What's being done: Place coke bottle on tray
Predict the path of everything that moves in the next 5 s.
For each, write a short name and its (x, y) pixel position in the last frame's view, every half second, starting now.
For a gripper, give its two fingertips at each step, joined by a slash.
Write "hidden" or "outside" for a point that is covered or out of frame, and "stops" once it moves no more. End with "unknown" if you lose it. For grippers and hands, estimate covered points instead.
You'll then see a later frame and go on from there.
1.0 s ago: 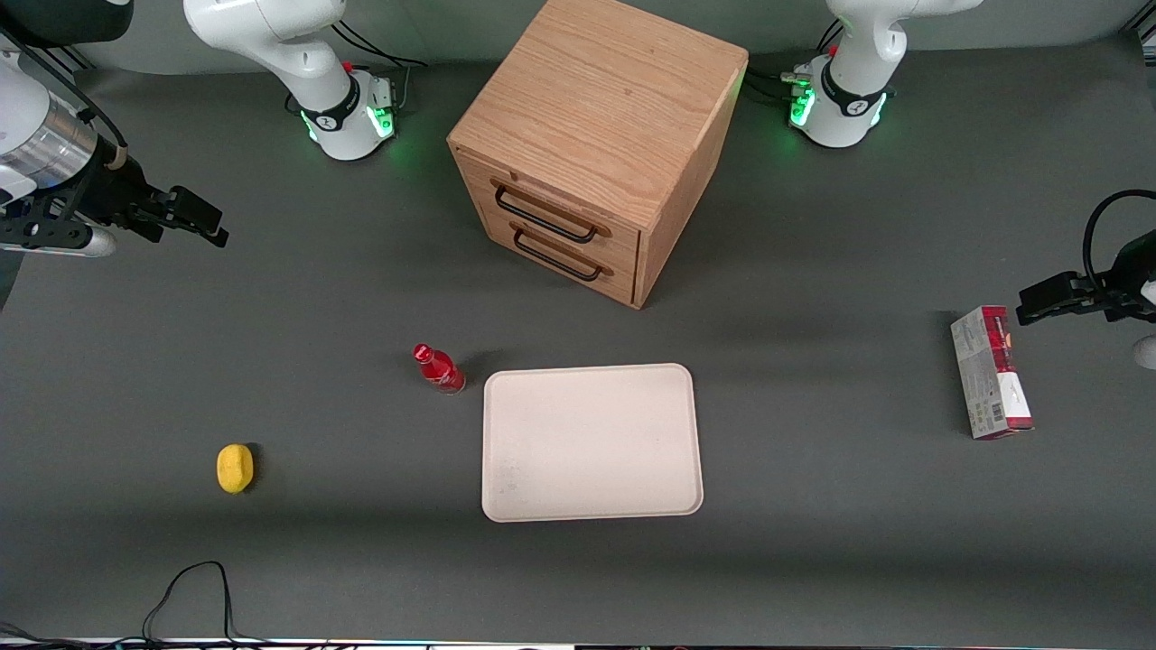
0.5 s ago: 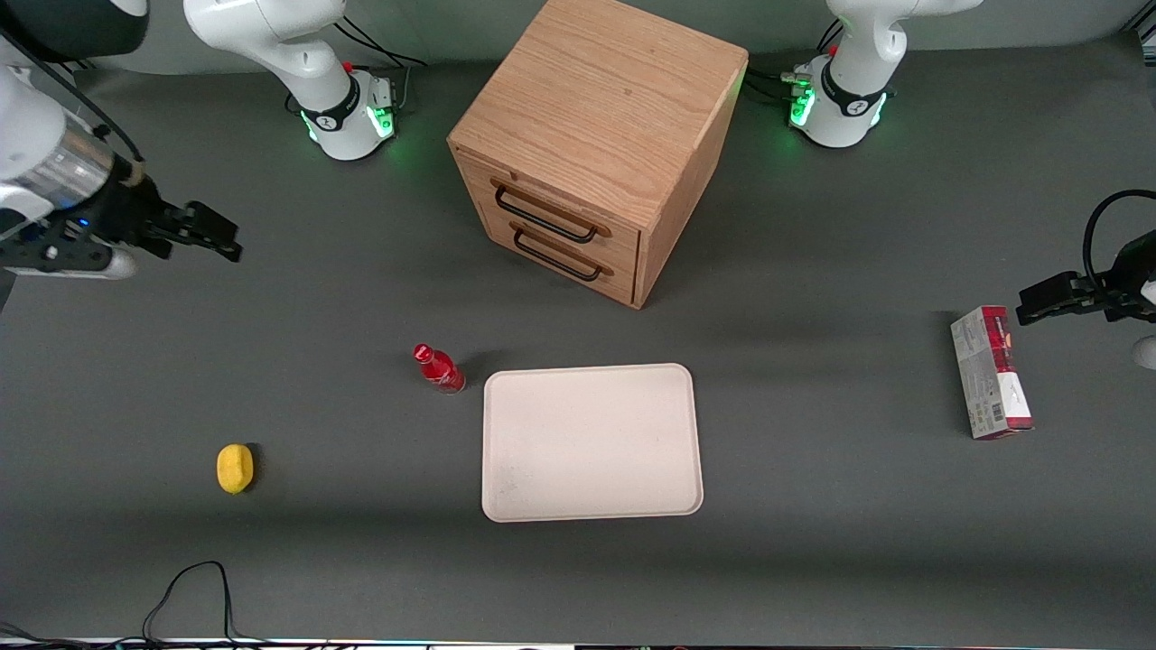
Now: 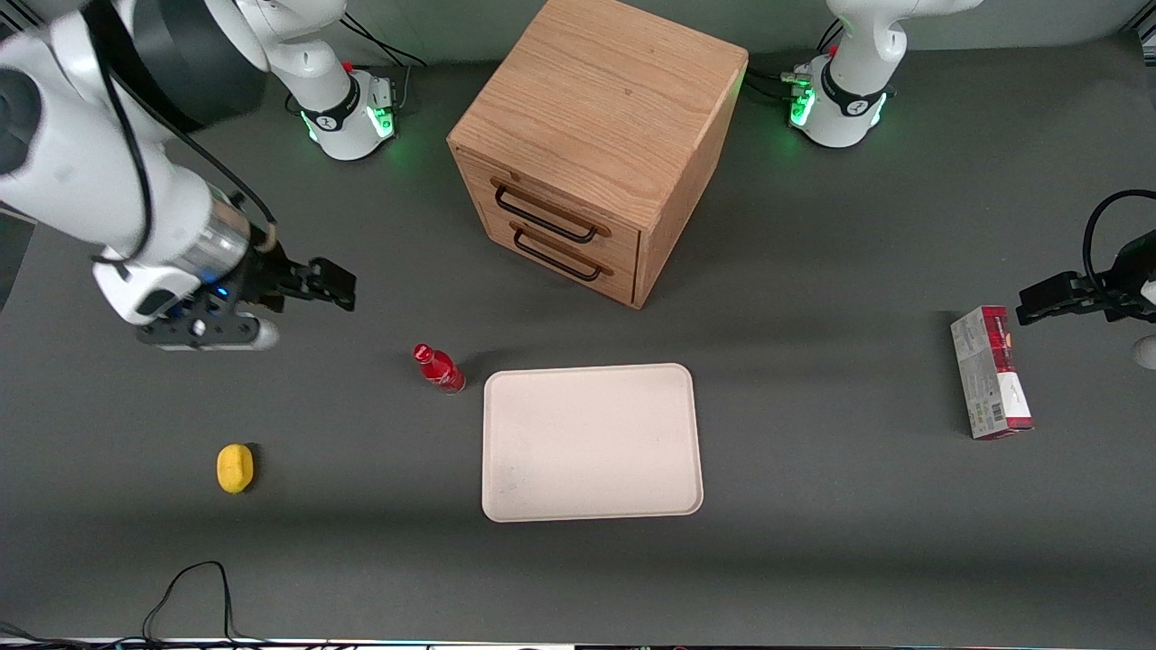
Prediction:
red coke bottle: (439, 368) (439, 368) (439, 368) (439, 369) (427, 374) (415, 380) (441, 414) (478, 471) (494, 483) stops
gripper: (284, 304)/(349, 303) (347, 340)/(407, 343) (393, 356)/(444, 362) (406, 355)/(450, 359) (415, 365)/(432, 366) (381, 366)/(402, 369) (408, 400)/(429, 401) (450, 463)/(469, 465) (469, 471)/(487, 472) (457, 478)/(501, 480) (450, 463)/(509, 463)

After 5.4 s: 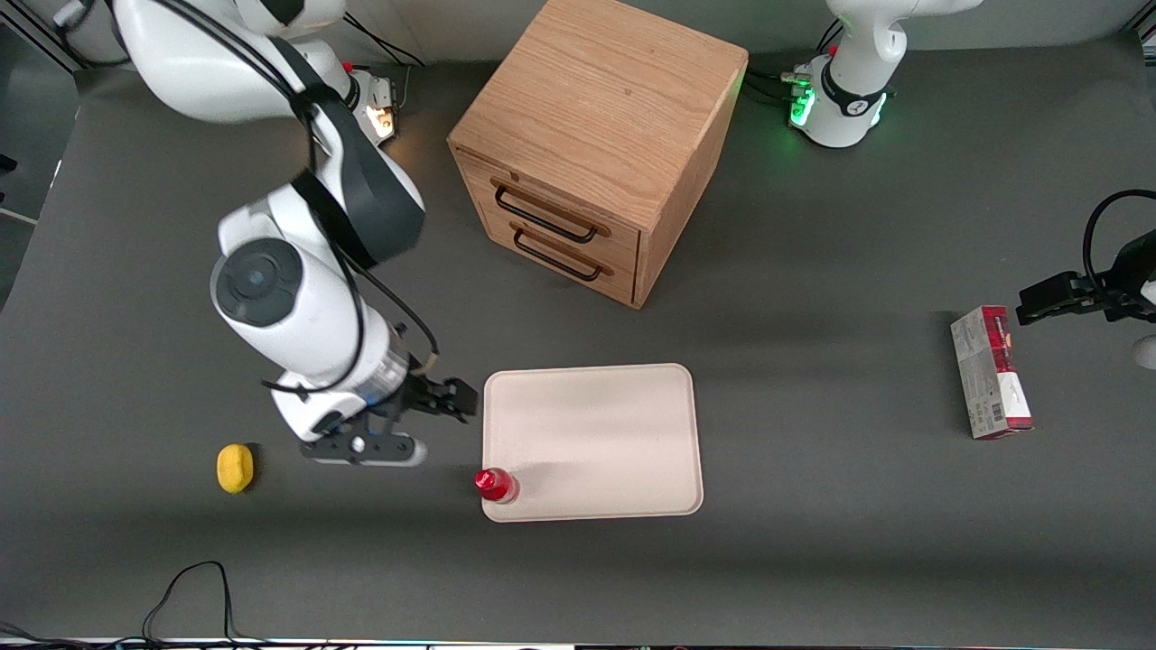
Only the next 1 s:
gripper: (402, 416)/(466, 417) (270, 346)/(331, 349) (193, 275)/(253, 279)

